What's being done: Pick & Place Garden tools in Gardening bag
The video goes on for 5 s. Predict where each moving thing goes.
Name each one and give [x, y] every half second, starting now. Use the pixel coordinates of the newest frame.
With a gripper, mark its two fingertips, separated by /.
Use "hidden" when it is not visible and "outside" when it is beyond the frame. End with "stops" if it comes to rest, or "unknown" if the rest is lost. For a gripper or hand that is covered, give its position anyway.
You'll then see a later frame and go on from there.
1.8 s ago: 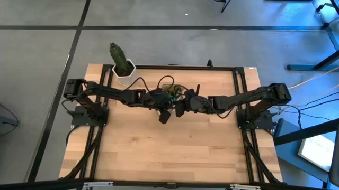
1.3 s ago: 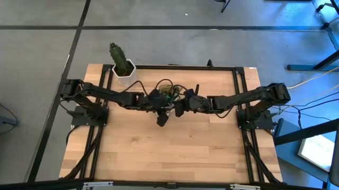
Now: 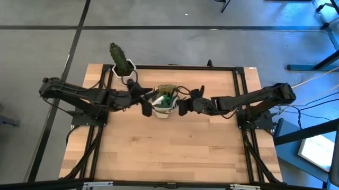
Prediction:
robot's left gripper: [156, 90]/[158, 93] [135, 92]/[135, 92] [143, 97]/[143, 97] [145, 97]/[145, 97] [145, 98]/[145, 98] [152, 102]/[152, 102] [161, 103]/[161, 103] [161, 101]/[161, 101] [151, 93]/[151, 93] [149, 92]/[149, 92] [148, 90]/[148, 90]
robot's right gripper: [177, 101]/[177, 101] [189, 100]/[189, 100] [186, 98]/[186, 98] [182, 96]/[182, 96] [180, 97]/[180, 97] [177, 96]/[177, 96] [175, 97]/[175, 97] [171, 98]/[171, 98] [172, 96]/[172, 96] [176, 103]/[176, 103] [187, 124]/[187, 124]

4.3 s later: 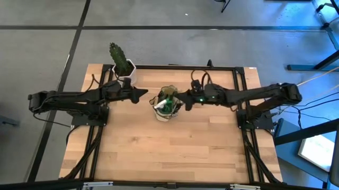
robot's left gripper: [149, 91]/[149, 91] [149, 92]/[149, 92] [150, 89]/[150, 89] [155, 85]/[155, 85] [168, 86]/[168, 86] [168, 86]/[168, 86] [168, 85]/[168, 85] [168, 85]/[168, 85] [167, 89]/[167, 89] [148, 92]/[148, 92] [124, 86]/[124, 86]
robot's right gripper: [174, 95]/[174, 95] [182, 115]/[182, 115] [195, 126]/[195, 126] [211, 117]/[211, 117] stops

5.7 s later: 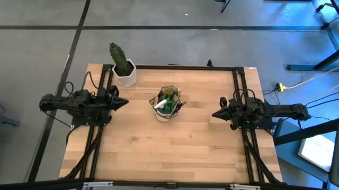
robot's left gripper: [129, 102]/[129, 102] [132, 107]/[132, 107] [134, 109]/[134, 109] stops

